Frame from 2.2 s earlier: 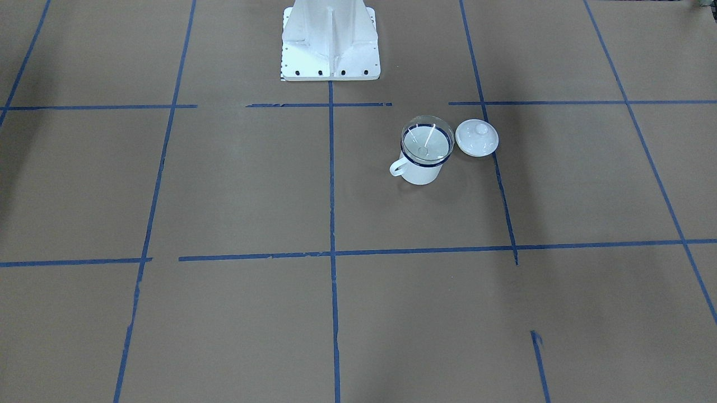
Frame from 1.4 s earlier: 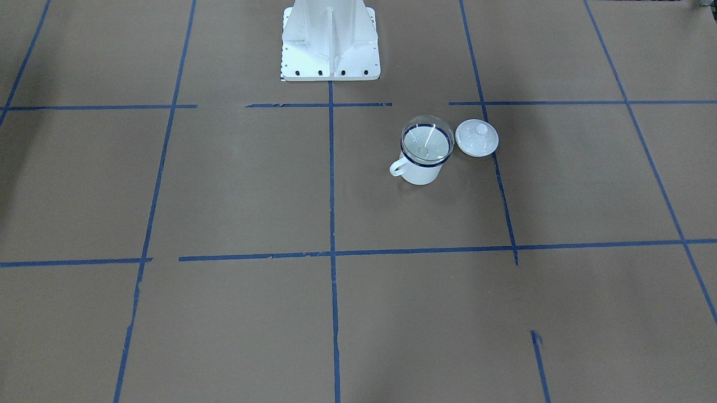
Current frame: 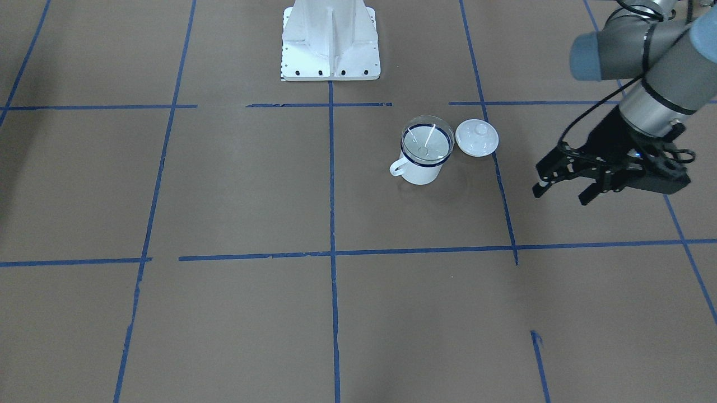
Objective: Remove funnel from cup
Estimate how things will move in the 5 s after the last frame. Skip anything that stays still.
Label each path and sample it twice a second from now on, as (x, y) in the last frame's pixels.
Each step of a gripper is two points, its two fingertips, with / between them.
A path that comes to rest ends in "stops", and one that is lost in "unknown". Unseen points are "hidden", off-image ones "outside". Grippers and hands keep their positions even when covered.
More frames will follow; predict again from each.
clear plastic funnel: (427, 140) (427, 140) (427, 140) (427, 140) (427, 140) (429, 145) (436, 161) (443, 181) (460, 232) (476, 282) (484, 300)
robot's left gripper: (583, 202)/(540, 194) (467, 157)/(427, 156) (435, 144)/(397, 146) (426, 146)/(393, 148) (407, 147)/(403, 148) (404, 137)/(403, 137) (423, 123)/(421, 123) (427, 182)/(426, 182) (458, 268)/(458, 269) (485, 300)/(486, 301) (490, 302)/(490, 306)

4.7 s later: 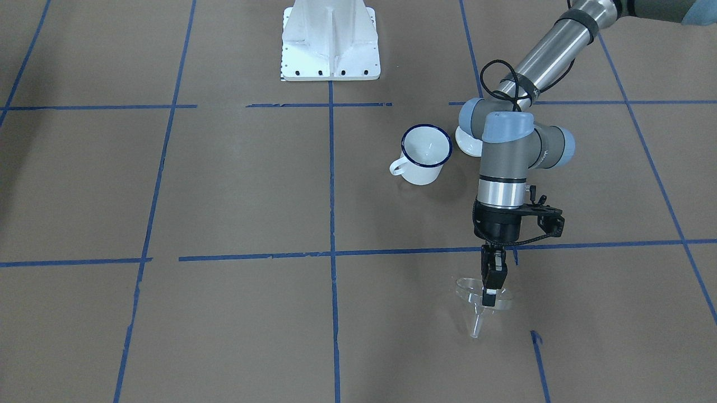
robot's left gripper: (488, 302)/(489, 303) (490, 297)/(489, 307) (482, 256)/(468, 269) (516, 176)/(483, 180) (554, 121)/(517, 122) (520, 119)/(485, 122) (507, 136)/(473, 140) (497, 135)/(464, 138) stops

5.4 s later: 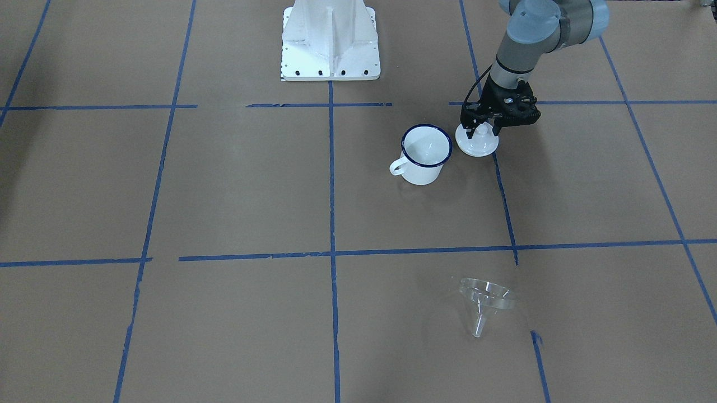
white round lid: (476, 138) (478, 134) (479, 130) (484, 122) (490, 107) (451, 122) (436, 139) (427, 148) stops
robot's left gripper: (494, 135)/(470, 137) (491, 134)/(470, 135) (486, 133)/(473, 134) (498, 115)/(485, 116) (508, 99)/(494, 99) (463, 115)/(448, 116) (443, 138)/(427, 141) (440, 141)/(425, 144) (435, 137)/(421, 140) stops

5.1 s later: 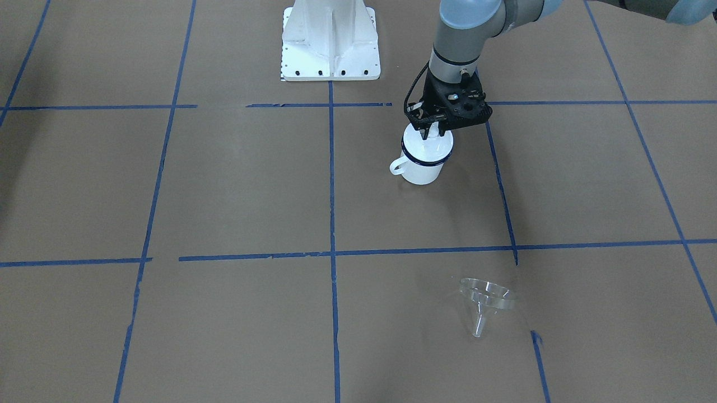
robot's left gripper: (440, 135)/(426, 138) (438, 134)/(424, 137) (438, 135)/(424, 138) (439, 135)/(423, 138) (454, 128)/(419, 133) (552, 138)/(506, 134) outside/(678, 144) outside outside outside outside

